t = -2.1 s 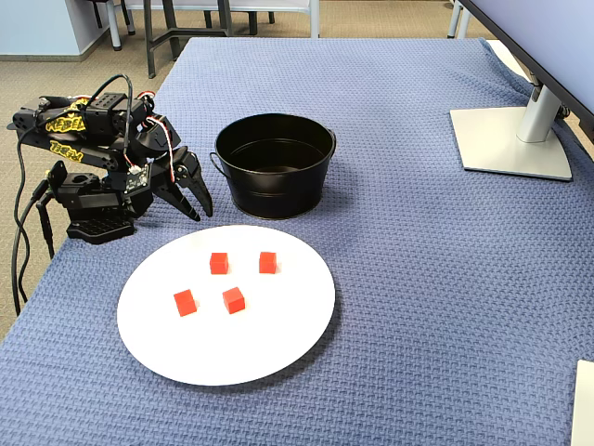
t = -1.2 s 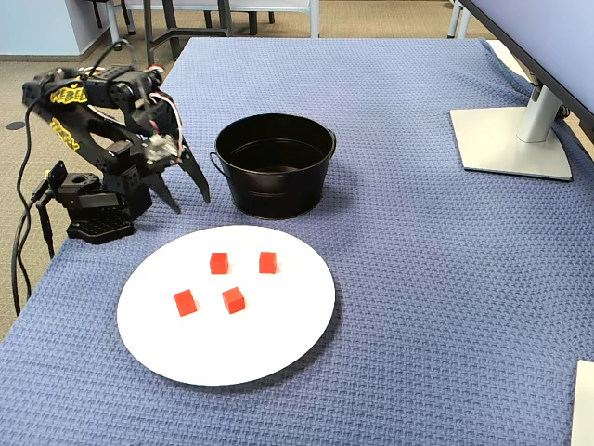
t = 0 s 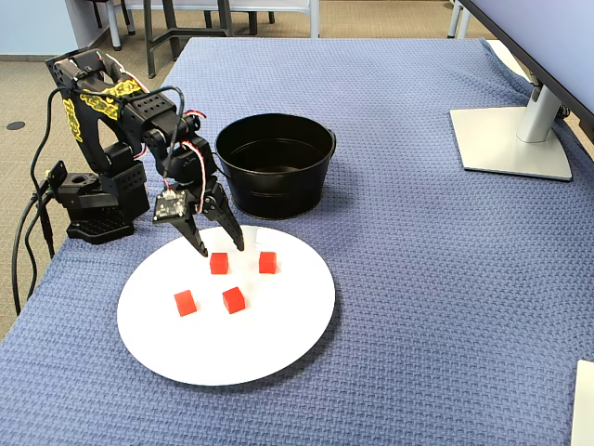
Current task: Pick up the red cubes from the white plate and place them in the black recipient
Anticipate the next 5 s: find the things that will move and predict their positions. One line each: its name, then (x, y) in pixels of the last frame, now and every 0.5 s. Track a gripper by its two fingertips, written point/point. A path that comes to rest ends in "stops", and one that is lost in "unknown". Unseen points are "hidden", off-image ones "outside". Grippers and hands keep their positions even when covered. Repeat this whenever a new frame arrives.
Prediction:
red cube: (219, 263) (218, 263) (223, 240) (247, 195) (283, 168) stops
red cube: (267, 262) (267, 262) (267, 262) (267, 262) (267, 262) (267, 262) (267, 262) (267, 262) (268, 203) (269, 143) (269, 166)
gripper: (211, 260)/(232, 257) (213, 267)/(234, 266) (216, 263)/(219, 263) (257, 168)/(260, 167) (263, 134)/(291, 119) (246, 234)/(271, 234) (249, 260)/(275, 260) (256, 267)/(273, 266) (260, 255)/(263, 254) (268, 151)/(271, 149) (258, 155)/(284, 144)

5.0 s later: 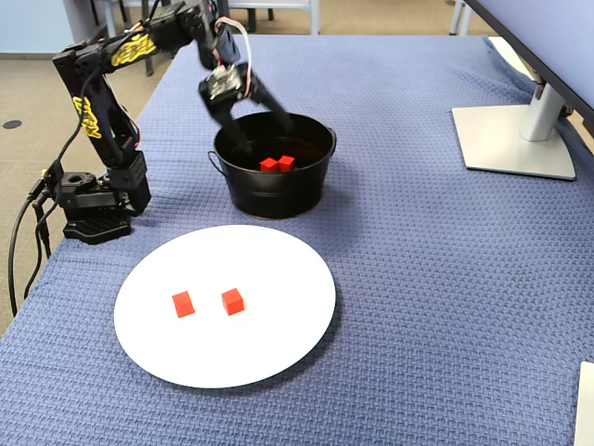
red cube: (234, 300) (234, 300) (234, 300) (234, 300) (233, 297) (245, 227) (265, 161) (274, 151) (276, 159) (279, 166) (280, 169)
gripper: (258, 155)/(284, 144) (220, 264)/(249, 256) (210, 299)/(236, 286) (215, 313)/(235, 304) (227, 313)/(230, 311) (230, 243)/(233, 242) (272, 144)/(274, 142) (251, 168)/(278, 153) (176, 276)/(199, 272) (162, 311)/(187, 302) (173, 310)/(194, 302)

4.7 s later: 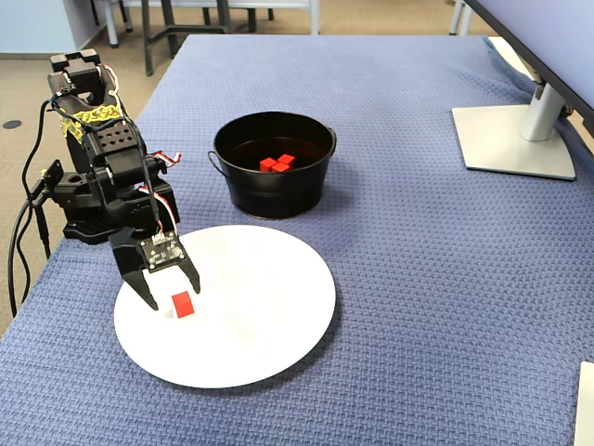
red cube: (185, 303) (185, 303) (185, 303) (184, 304) (183, 304) (212, 250) (261, 159) (281, 134) (283, 152) stops
gripper: (164, 313)/(188, 304) (177, 309)/(194, 302) (179, 308)/(195, 303) (178, 312)/(193, 306) (178, 316)/(182, 314) (202, 272)/(205, 271) (280, 139)/(283, 138) (274, 139)/(297, 125) (212, 197)/(219, 195) (202, 213)/(202, 213) (203, 213)/(203, 213)

